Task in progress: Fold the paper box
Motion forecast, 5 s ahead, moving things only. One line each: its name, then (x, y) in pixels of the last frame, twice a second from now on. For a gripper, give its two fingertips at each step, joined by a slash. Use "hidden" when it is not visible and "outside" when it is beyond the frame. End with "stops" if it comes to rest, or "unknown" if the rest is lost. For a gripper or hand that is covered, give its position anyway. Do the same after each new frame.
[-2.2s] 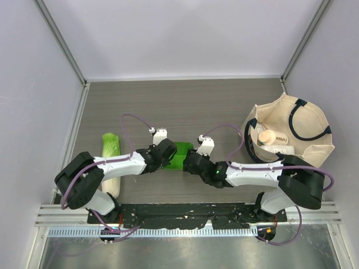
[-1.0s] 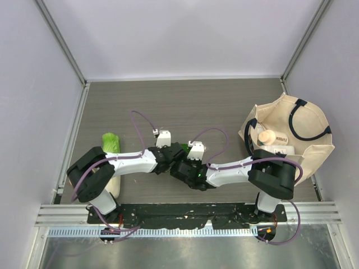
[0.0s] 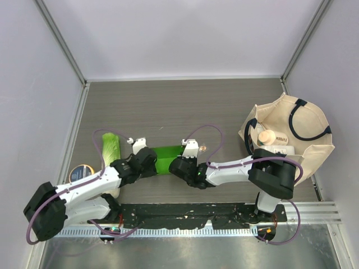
green paper box: (167, 160) (167, 159) (169, 159) (172, 156) (173, 155) (174, 153) (170, 156) stops
robot's left gripper: (148, 170)/(155, 169) (153, 164)/(158, 162) (154, 166)/(155, 166) (156, 162)/(157, 162) (158, 160)/(158, 160) (157, 158)/(162, 157) (153, 161)/(167, 159) (140, 164)/(156, 161) (144, 158)/(161, 157) (145, 158)/(160, 160) (139, 157)/(154, 159)
robot's right gripper: (182, 163)/(184, 163) (182, 163)/(183, 163) (182, 163)/(183, 163) (183, 162)/(184, 162) (183, 160)/(184, 160) (185, 159)/(186, 159) (181, 159)/(184, 159) (176, 156)/(190, 153) (200, 141)/(214, 142) (195, 144)/(207, 150) (200, 150)/(204, 153)

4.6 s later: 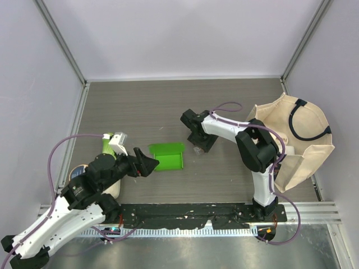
green paper box: (168, 156) (168, 156) (168, 156) (168, 156) (168, 156) (168, 156) (168, 156) (169, 155) (170, 149) (171, 145) (174, 148)
small clear plastic packet: (199, 150) (201, 152) hidden hidden (165, 161) (165, 161) (166, 161) (167, 160) (169, 154) (170, 149) (174, 150)
robot's left gripper: (145, 159)/(159, 160) (138, 157)/(153, 159) (132, 156)/(149, 155) (130, 160)/(147, 157) (137, 159)/(152, 155) (142, 152)/(157, 150) (147, 146)/(157, 146) (153, 147)/(156, 147) (155, 144)/(155, 144) (156, 139)/(156, 139) (161, 142)/(161, 142)
robot's right gripper: (196, 145)/(206, 152) (201, 151)/(203, 153) (196, 165)/(197, 166) (168, 159)/(174, 157) (179, 154)/(192, 146) (182, 152)/(188, 145) (183, 150)/(185, 146) (183, 147)/(183, 146) (183, 139)/(183, 138) (184, 133)/(185, 133) (189, 138)/(189, 138)

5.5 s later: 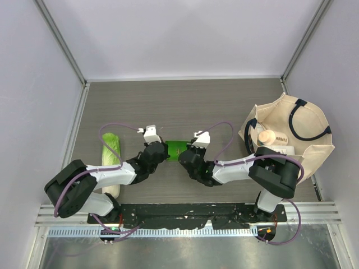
green paper box: (177, 151) (181, 152) (185, 152) (187, 153) (187, 153) (187, 152) (187, 151) (187, 151) (187, 150) (185, 149) (184, 148)
small clear plastic packet: (178, 151) (181, 151) (185, 152) (187, 153) (189, 153) (189, 154) hidden hidden hidden hidden hidden
robot's left gripper: (166, 145)/(166, 145) (170, 147)/(171, 147) (161, 156)/(170, 155) (162, 141)/(175, 138) (167, 145)/(178, 141) (175, 150)/(177, 149) (174, 156)/(176, 156) (175, 156)/(177, 155) (174, 156)/(176, 155) (162, 151)/(172, 146) (166, 153)/(175, 145)
robot's right gripper: (193, 142)/(194, 142) (197, 144)/(198, 144) (201, 147)/(201, 147) (203, 148)/(203, 148) (203, 148)/(203, 148) (202, 151)/(204, 151) (201, 164)/(213, 162) (191, 144)/(200, 141) (195, 145)/(199, 144) stops

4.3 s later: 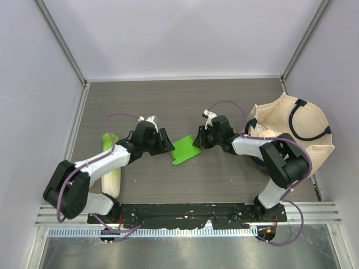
green paper box: (185, 150) (184, 149) (184, 147) (185, 146) (184, 148) (182, 155) (179, 161) (178, 165) (180, 164) (183, 163) (189, 166)
robot's left gripper: (165, 151)/(174, 148) (167, 153)/(175, 145) (165, 155)/(173, 146) (171, 150)/(178, 142) (173, 149)/(176, 145) (167, 160)/(168, 155) (164, 170)/(164, 164) (165, 169)/(165, 164) (167, 167)/(167, 161) (164, 167)/(167, 153) (155, 153)/(162, 149)
robot's right gripper: (194, 145)/(197, 144) (194, 145)/(196, 144) (197, 144)/(198, 144) (199, 143)/(200, 144) (194, 146)/(201, 146) (180, 170)/(190, 158) (176, 177)/(182, 164) (177, 170)/(182, 159) (175, 169)/(180, 158) (183, 168)/(185, 163) (185, 169)/(187, 164)

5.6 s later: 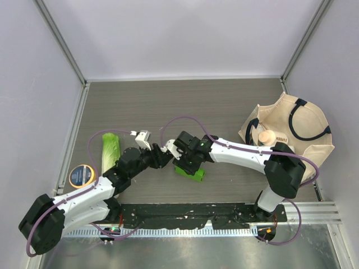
robot's left gripper: (167, 154)/(172, 155) (170, 154)/(175, 155) (175, 155)/(178, 156) (172, 154)/(176, 155) (171, 155)/(175, 155) (169, 154)/(174, 156) (171, 155)/(174, 158) (167, 154)/(174, 158) (167, 156)/(175, 160) stops
robot's right gripper: (188, 173)/(190, 168) (188, 172)/(190, 168) (189, 172)/(191, 167) (186, 172)/(192, 161) (187, 172)/(192, 165) (186, 169)/(189, 164) (182, 169)/(184, 164) stops

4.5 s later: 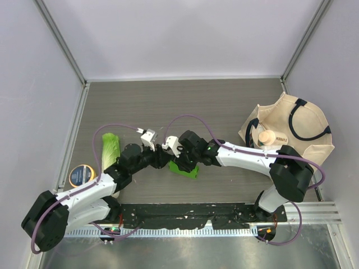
robot's right gripper: (180, 169)/(182, 164) (180, 169)/(182, 164) (180, 169)/(182, 164) (180, 169)/(182, 164) (180, 169)/(182, 164) (180, 169)/(182, 164) (180, 169)/(182, 164) (180, 168)/(182, 164) (177, 168)/(185, 157) (179, 174)/(187, 161) (180, 170)/(184, 163)

